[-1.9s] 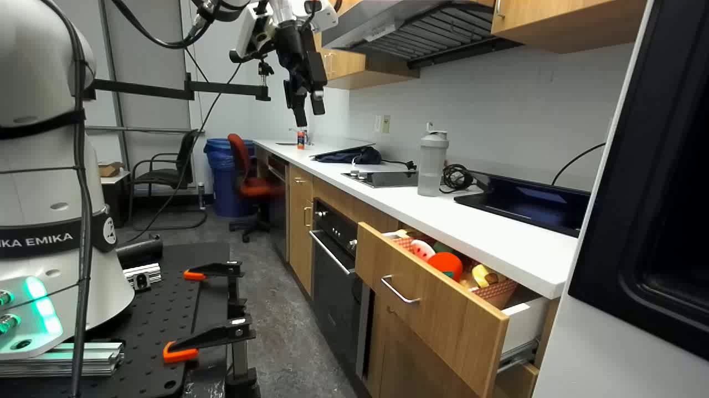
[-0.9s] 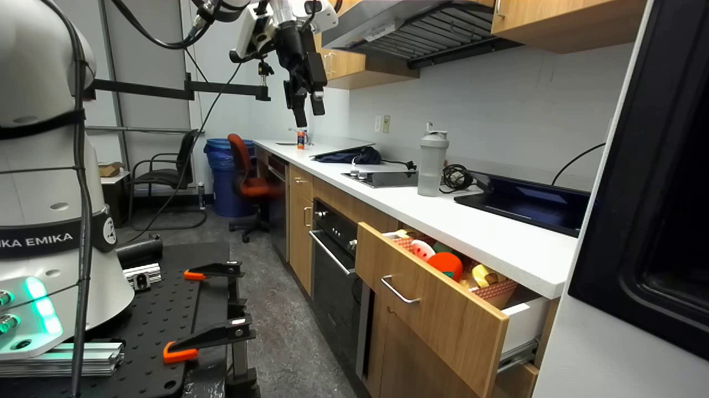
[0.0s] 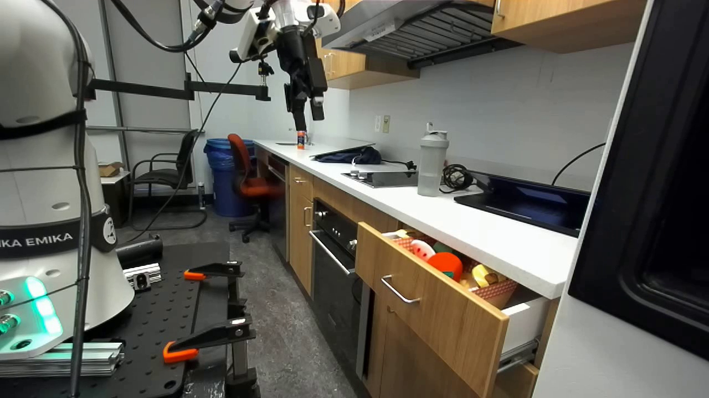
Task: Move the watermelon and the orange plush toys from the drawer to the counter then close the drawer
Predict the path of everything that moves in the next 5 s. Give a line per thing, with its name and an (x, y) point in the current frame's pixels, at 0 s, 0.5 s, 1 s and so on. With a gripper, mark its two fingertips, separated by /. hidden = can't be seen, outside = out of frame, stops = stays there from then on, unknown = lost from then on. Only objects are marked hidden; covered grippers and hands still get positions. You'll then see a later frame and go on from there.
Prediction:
gripper: (320, 119)/(303, 129) (322, 136)/(305, 143) (339, 160)/(324, 163) (359, 184)/(344, 187) (390, 182)/(374, 188) (393, 183)/(378, 188) (392, 189)/(377, 193) (406, 196)/(387, 200) (417, 212)/(398, 212) (420, 228)/(404, 225) (414, 238)/(409, 237)

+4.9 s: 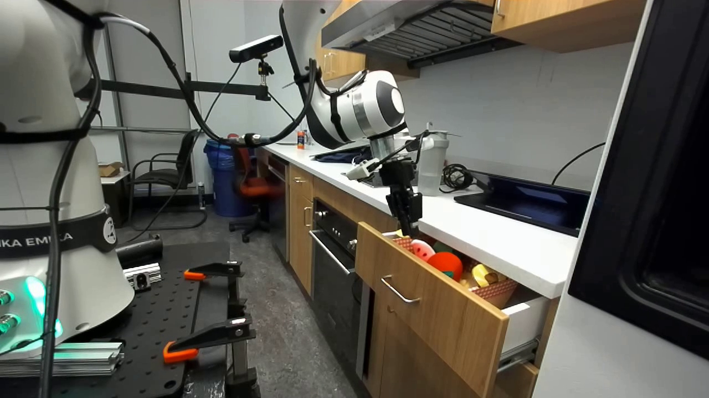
wooden drawer: (439, 300) (439, 300) (439, 300) (437, 300) (434, 302) (425, 305) (416, 309) (408, 310) (401, 312) stops
watermelon slice plush: (421, 253) (421, 253) (421, 253) (418, 254) (413, 255) (399, 258) (383, 261) (370, 263) (359, 265) stops
round orange plush: (444, 269) (444, 269) (444, 269) (440, 269) (434, 271) (419, 275) (400, 279) (385, 283) (371, 285) stops
gripper: (415, 236)/(407, 234) (410, 244)/(410, 244) (405, 254)/(405, 254) (404, 253)/(404, 253) (392, 252)/(392, 252) (376, 254)/(376, 254) (353, 251)/(353, 251) (329, 249)/(328, 249) (310, 246)/(310, 246) (324, 230)/(324, 229) (338, 226)/(338, 226)

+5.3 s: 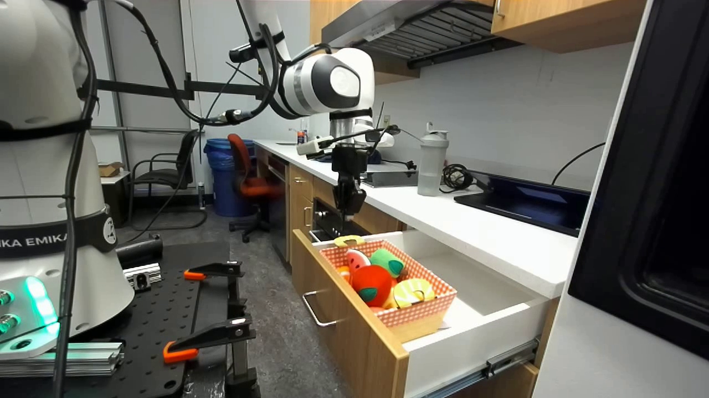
watermelon slice plush: (359, 265) (359, 265) (359, 265) (359, 265) (359, 265) (358, 266) (358, 267) (358, 268) (363, 263) (374, 249) (404, 216)
round orange plush: (371, 285) (371, 285) (371, 285) (371, 285) (371, 285) (371, 285) (371, 285) (371, 285) (376, 286) (389, 288) (392, 288)
gripper: (347, 231)/(347, 230) (355, 243)/(346, 238) (369, 250)/(354, 240) (363, 256)/(350, 245) (356, 267)/(345, 255) (349, 275)/(342, 268) (361, 274)/(350, 261) (359, 276)/(352, 268) (361, 272)/(359, 270) (371, 242)/(369, 241) (399, 207)/(396, 208)

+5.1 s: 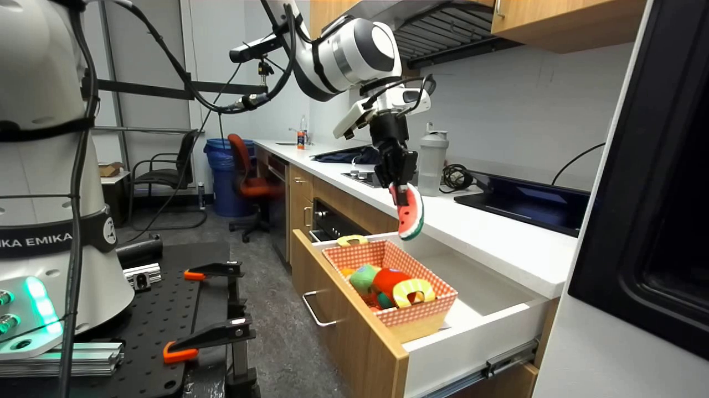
watermelon slice plush: (408, 211) (442, 193) (466, 195) (472, 206) (476, 211) stops
gripper: (403, 204)/(400, 205) (437, 184)/(433, 186) (460, 190)/(456, 192) (471, 193)/(457, 202) (475, 186)/(450, 202) (468, 193)/(443, 209) (442, 199)/(422, 212) (417, 210)/(399, 221) (395, 228)/(379, 238) (371, 249)/(365, 256) (362, 262)/(366, 269)

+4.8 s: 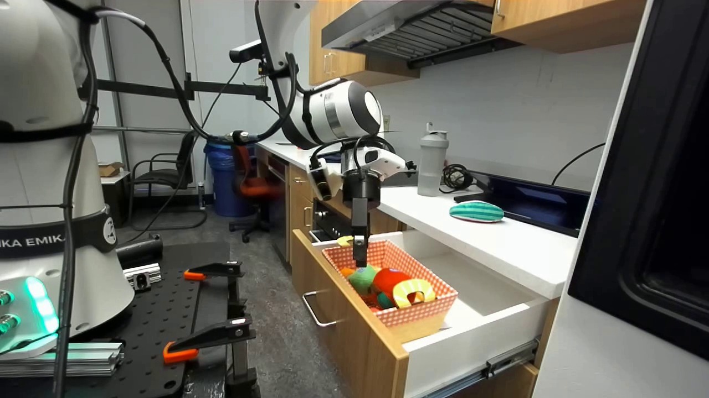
round orange plush: (392, 287) (392, 287) (392, 287) (392, 288) (392, 289) (391, 290) (391, 291) (391, 294) (394, 288) (408, 249) (436, 217)
gripper: (362, 259)/(363, 265) (371, 261)/(377, 267) (383, 254)/(389, 261) (378, 264)/(388, 269) (381, 268)/(392, 273) (375, 277)/(389, 282) (378, 284)/(391, 288) (382, 293)/(389, 295) (386, 291)/(388, 292) (398, 250)/(398, 251) (429, 217)/(427, 218)

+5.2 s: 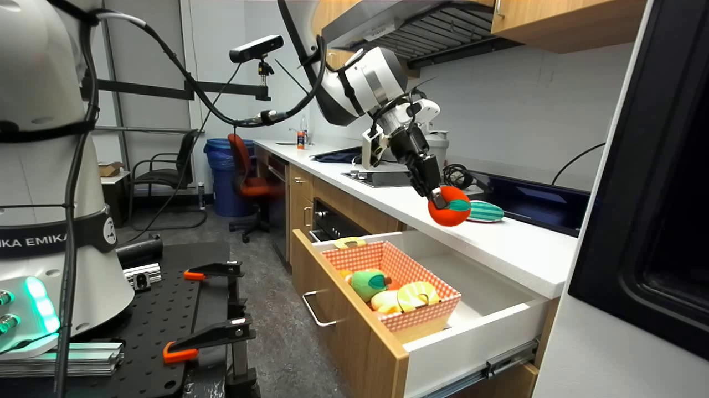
round orange plush: (449, 206) (468, 203) (489, 209) (509, 232) (518, 237) stops
gripper: (442, 207)/(440, 209) (471, 196)/(468, 199) (480, 199)/(470, 207) (481, 191)/(464, 206) (474, 180)/(458, 195) (448, 178)/(433, 189) (420, 175)/(408, 184) (385, 179)/(375, 185) (353, 191)/(349, 193) (325, 198)/(325, 198) (305, 204)/(305, 204)

